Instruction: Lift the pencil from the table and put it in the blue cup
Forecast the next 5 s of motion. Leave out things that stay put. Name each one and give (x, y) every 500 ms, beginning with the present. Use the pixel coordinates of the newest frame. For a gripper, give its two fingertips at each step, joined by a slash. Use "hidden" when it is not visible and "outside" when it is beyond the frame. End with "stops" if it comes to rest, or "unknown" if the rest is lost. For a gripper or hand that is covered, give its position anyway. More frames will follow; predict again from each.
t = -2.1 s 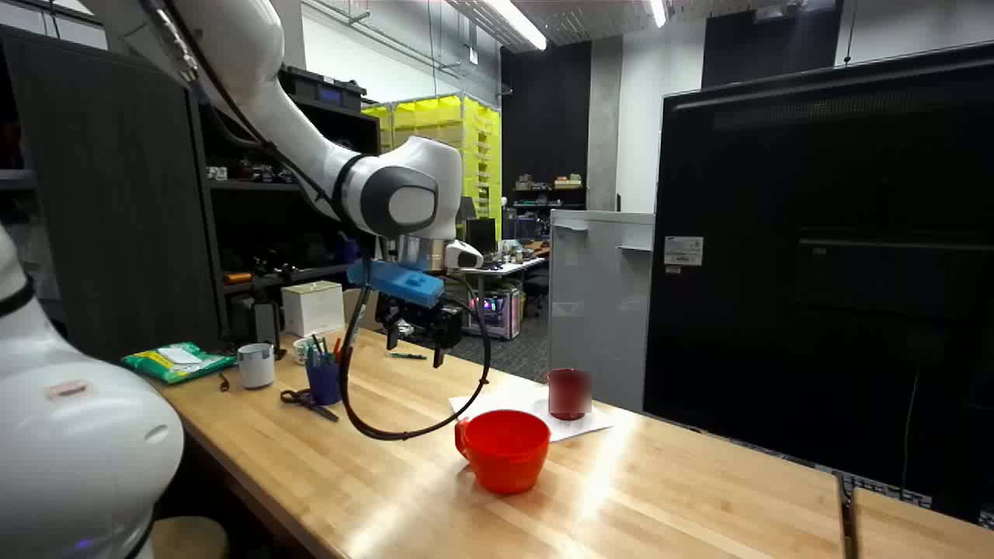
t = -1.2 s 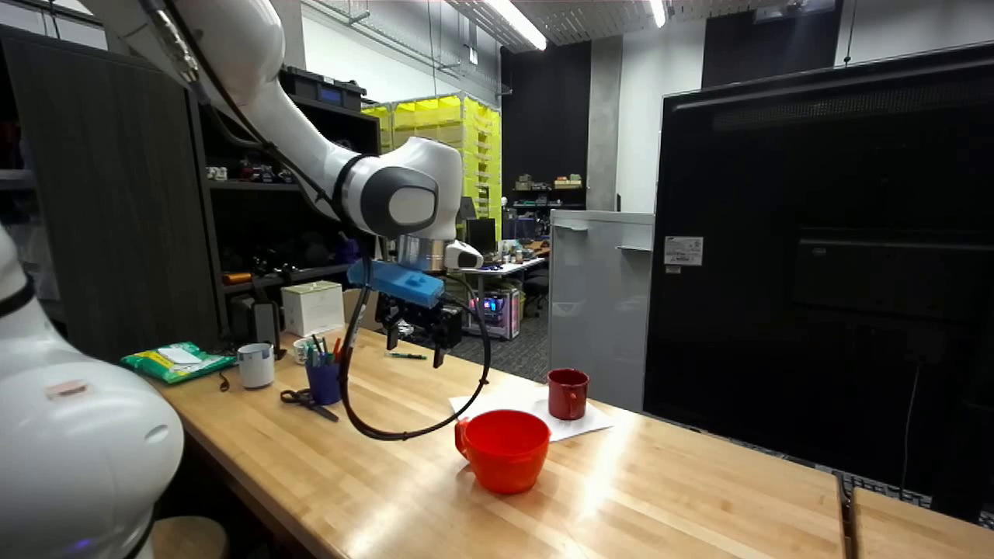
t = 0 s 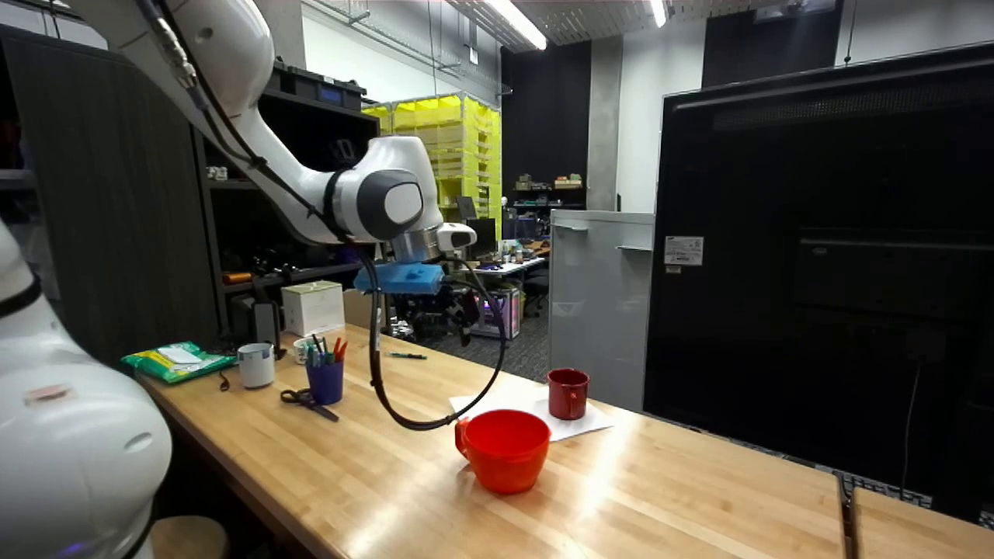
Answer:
gripper: (466, 349)/(424, 345) (485, 371)/(446, 371) (466, 403)/(431, 394) (433, 401)/(395, 393) (403, 380)/(359, 380) (390, 368)/(346, 370) (390, 370)/(345, 373) (372, 374)/(326, 385) (357, 350)/(315, 363) (345, 322)/(306, 336) (345, 309)/(309, 322)

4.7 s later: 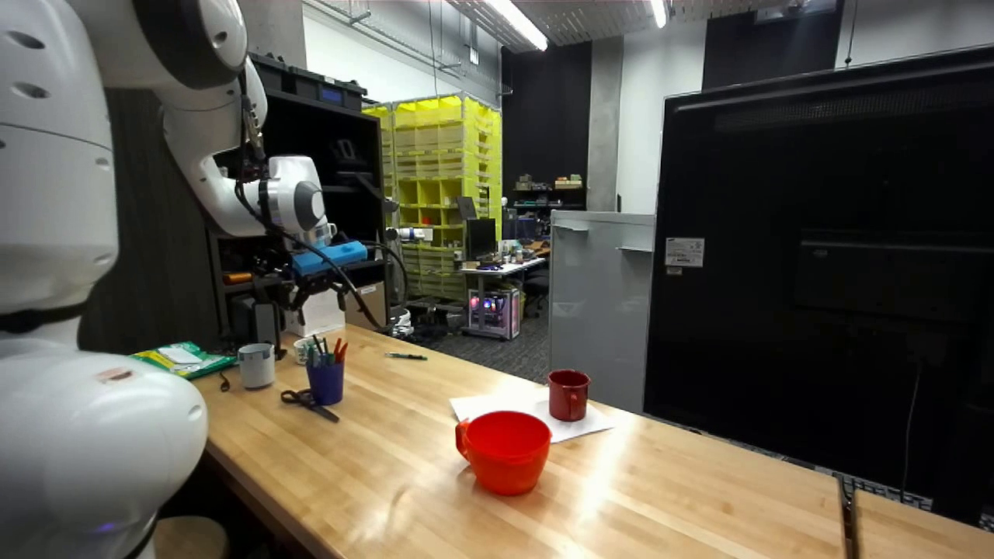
gripper: (343, 313)/(306, 326) (345, 310)/(309, 322) (340, 308)/(307, 320) (360, 308)/(334, 321) (380, 309)/(357, 322) (384, 312)/(362, 326) (394, 325)/(375, 339) (399, 334)/(381, 348) (395, 344)/(377, 357) (392, 354)/(373, 366) (393, 354)/(374, 366)

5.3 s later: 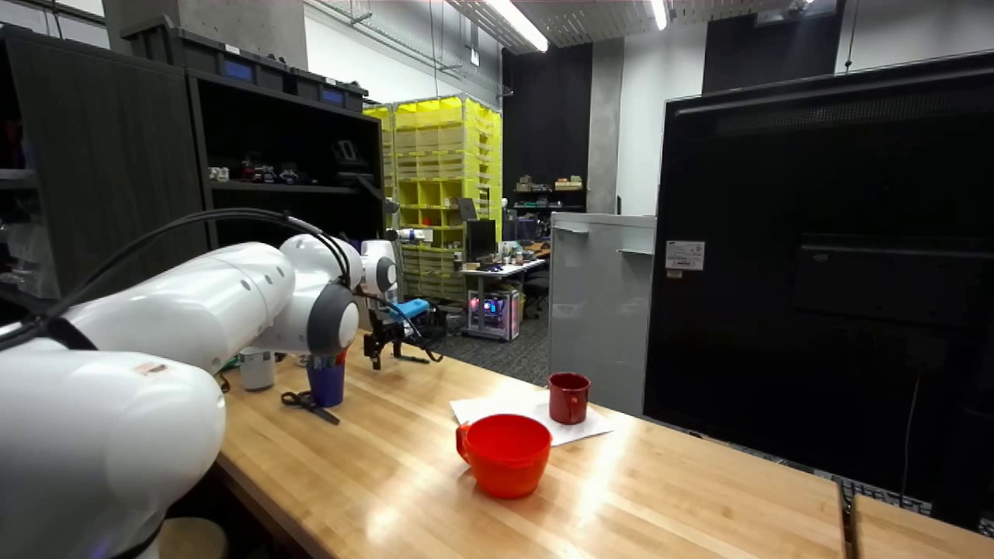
gripper: (397, 356)/(379, 368) (402, 346)/(384, 358) (400, 353)/(381, 365) (396, 347)/(378, 361) (406, 336)/(387, 352) (416, 342)/(396, 357) (415, 350)/(395, 364) (406, 362)/(388, 373) (405, 363)/(391, 372) (402, 364)/(397, 367) (407, 342)/(405, 344)

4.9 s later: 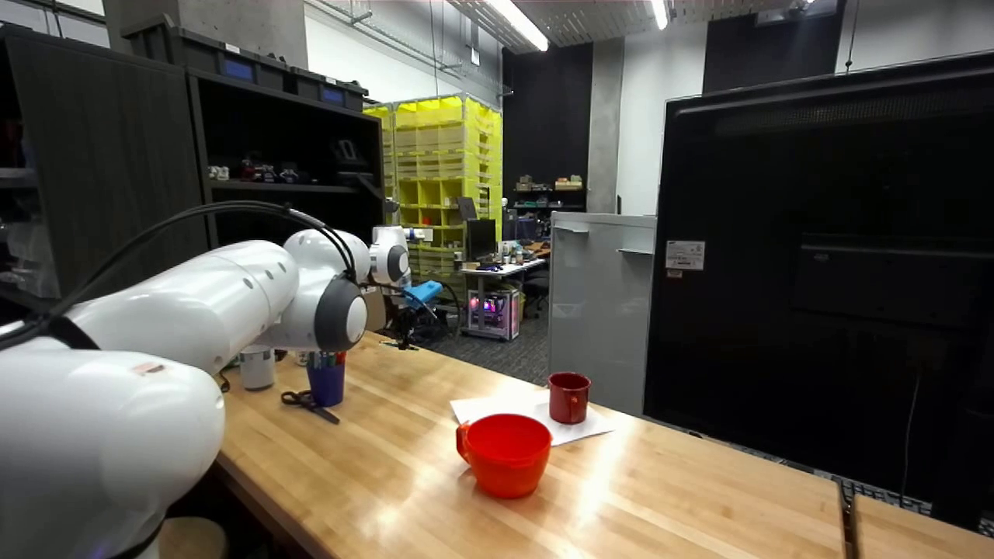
dark green pen: (399, 346) (412, 309) (413, 313) (423, 310) (436, 303) (450, 296) (452, 296) (453, 297) (448, 297) (441, 314) (431, 324)
gripper: (406, 347)/(403, 349) (416, 312)/(414, 314) (416, 316)/(414, 318) (427, 314)/(425, 316) (456, 301)/(454, 303) (457, 298)/(455, 299) (456, 299)/(454, 300) (458, 299)/(457, 300) (458, 293)/(456, 294) (453, 313)/(451, 314) (438, 326)/(435, 325)

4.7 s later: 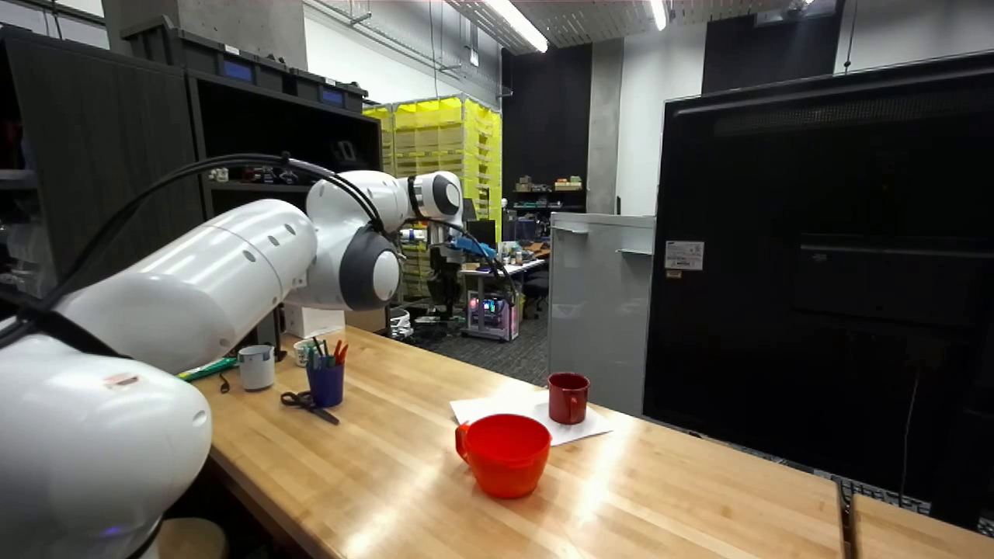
dark green pen: (438, 320) (428, 326) (395, 325) (361, 323) (350, 328) (351, 329) (353, 329) (356, 330) (357, 334) (356, 341) (349, 345)
gripper: (448, 320)/(445, 320) (432, 326)/(429, 325) (404, 327)/(402, 324) (374, 328)/(372, 325) (364, 331)/(363, 329) (366, 332)/(365, 329) (366, 331)/(364, 329) (375, 330)/(373, 328) (376, 331)/(373, 329) (372, 339)/(369, 337) (362, 343)/(360, 341)

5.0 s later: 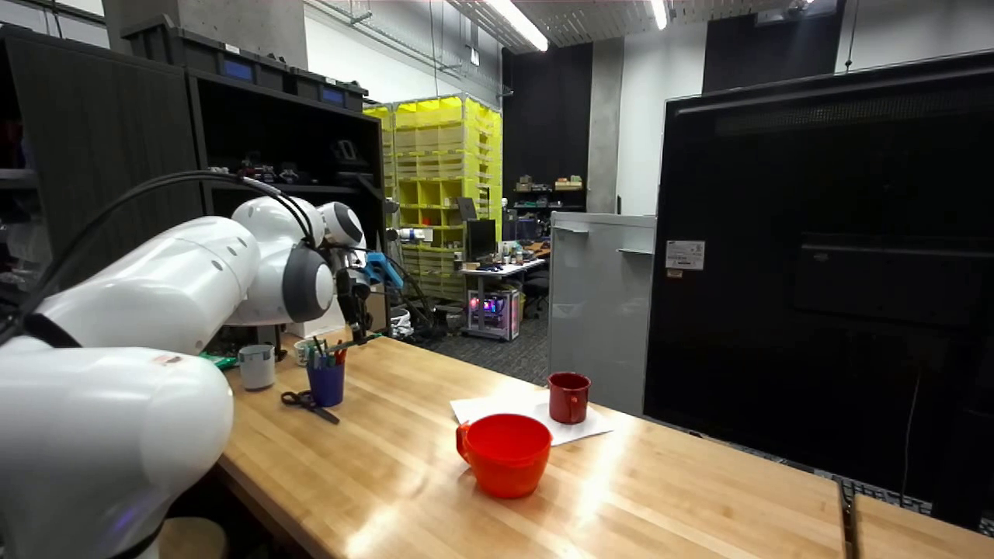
blue cup with pens: (326, 384) (327, 384) (328, 384) (329, 384) (329, 384) (331, 382) (336, 378) (342, 375) stops

